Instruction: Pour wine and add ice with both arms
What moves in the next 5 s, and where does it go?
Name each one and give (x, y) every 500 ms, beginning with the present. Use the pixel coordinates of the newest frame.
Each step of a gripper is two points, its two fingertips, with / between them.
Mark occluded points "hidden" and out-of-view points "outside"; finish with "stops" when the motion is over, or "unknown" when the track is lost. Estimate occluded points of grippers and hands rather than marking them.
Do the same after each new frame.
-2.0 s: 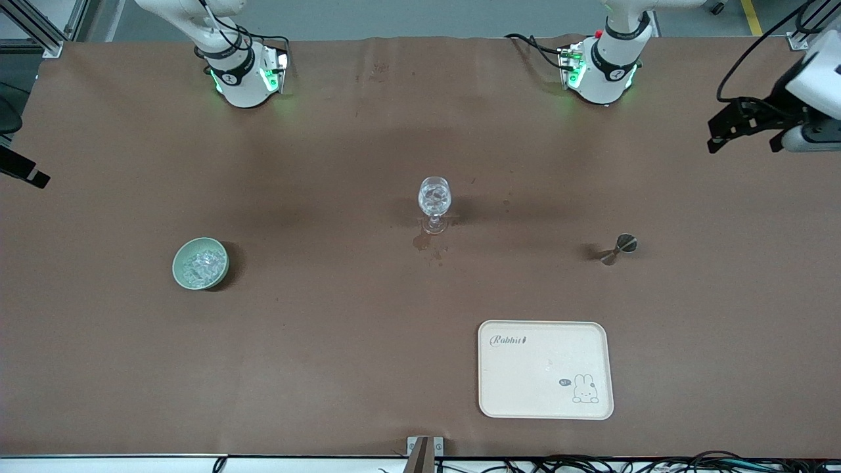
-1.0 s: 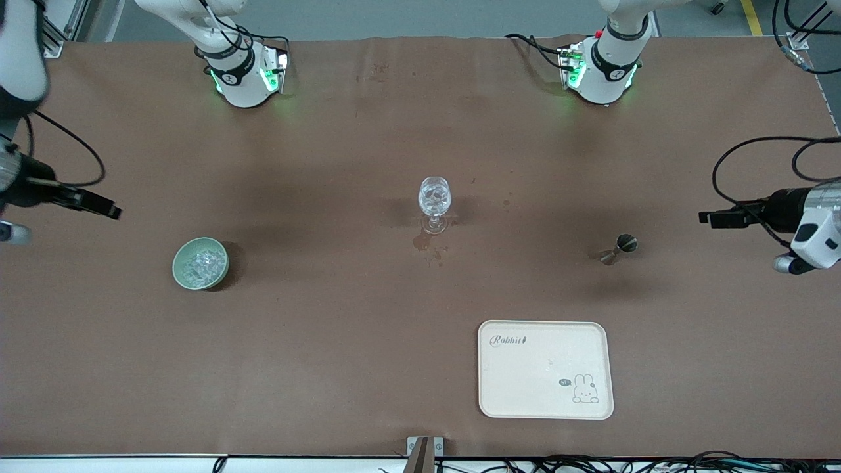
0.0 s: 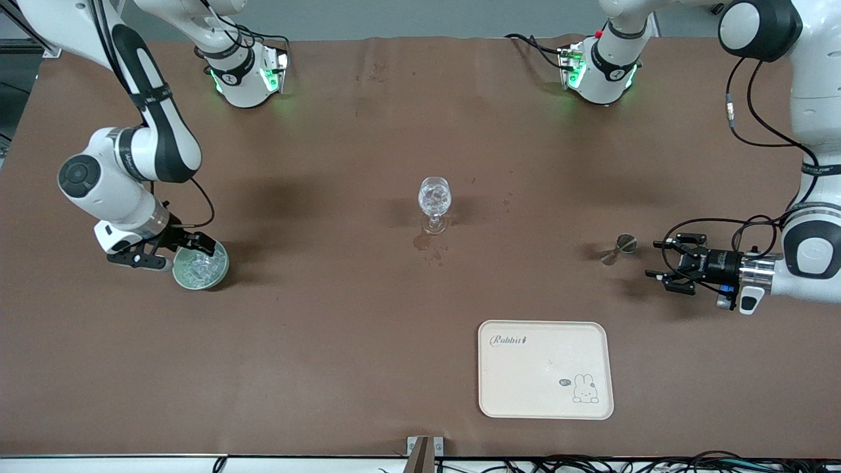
metal jigger: (619, 250) (619, 250) (619, 250) (619, 250) (619, 250) (619, 250) (618, 250) (604, 253) (563, 246) (514, 223) (473, 205)
robot's left gripper: (646, 272)/(653, 245) (629, 273)/(636, 248) (615, 267)/(622, 247) (610, 257)/(616, 244) (609, 253)/(613, 245) (608, 254)/(612, 245) (608, 253)/(610, 246) (598, 258)/(601, 251) (553, 252)/(557, 244) (502, 225)/(506, 216) (464, 202)/(468, 194)
robot's right gripper: (176, 248)/(210, 253) (184, 256)/(211, 258) (191, 258)/(211, 259) (193, 259)/(210, 260) (193, 259)/(210, 260) (198, 260)/(206, 260) (188, 263)/(197, 264) (138, 252)/(148, 254) (73, 215)/(84, 217) (43, 179)/(56, 181) (45, 176)/(58, 178)

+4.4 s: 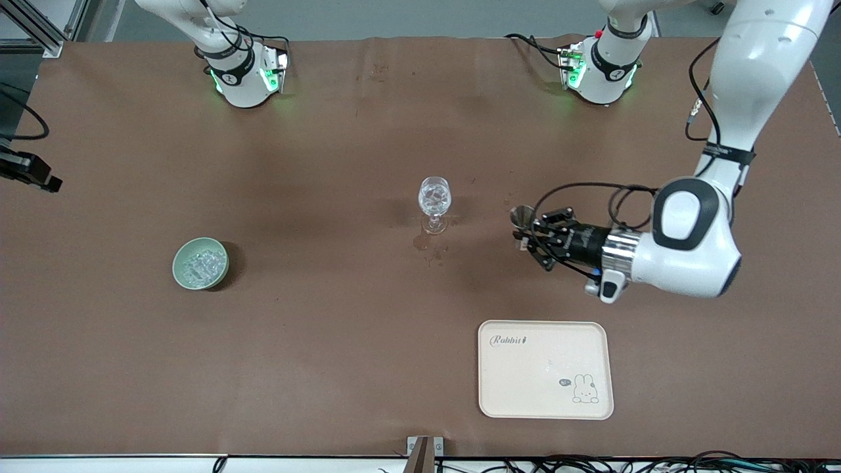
metal jigger: (520, 226) (480, 208) (449, 195) (449, 196) (452, 198) (462, 198) (462, 196) (466, 204) (495, 235) (547, 300) (572, 340)
robot's left gripper: (512, 232)/(516, 224) (465, 203)/(469, 195) (463, 201)/(467, 193) (459, 197)/(463, 189) (461, 201)/(464, 193) (469, 203)/(474, 195) (464, 200)/(469, 193) (460, 205)/(465, 198) (494, 239)/(498, 230) (549, 312)/(550, 302) (579, 360)/(576, 351)
robot's right gripper: (47, 184)/(59, 186) (45, 177)/(58, 178) (45, 176)/(58, 178) (46, 176)/(58, 178) (46, 175)/(59, 177) (47, 175)/(60, 176) (48, 174)/(60, 176) (48, 174)/(60, 176) (95, 172)/(107, 175) (262, 167)/(273, 171) (383, 173)/(393, 177)

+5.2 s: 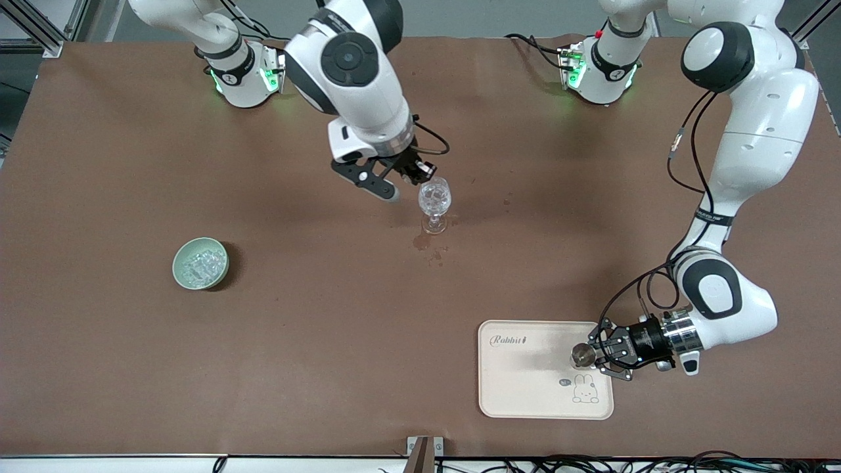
robot's left gripper: (577, 365)/(574, 356) (579, 370)/(575, 361) (572, 368)/(567, 359) (577, 376)/(566, 349) (611, 374)/(603, 335) (612, 341)/(629, 310) (648, 287)/(690, 269) (719, 208)/(780, 205) (745, 151)/(806, 150) (736, 143)/(795, 142) (724, 145)/(781, 145)
robot's right gripper: (408, 175)/(417, 180) (425, 180)/(434, 184) (429, 184)/(437, 188) (435, 178)/(443, 182) (436, 177)/(444, 181) (434, 179)/(443, 183) (433, 179)/(442, 184) (422, 173)/(451, 188) (407, 167)/(441, 185) (405, 167)/(439, 185) (383, 183)/(420, 203)

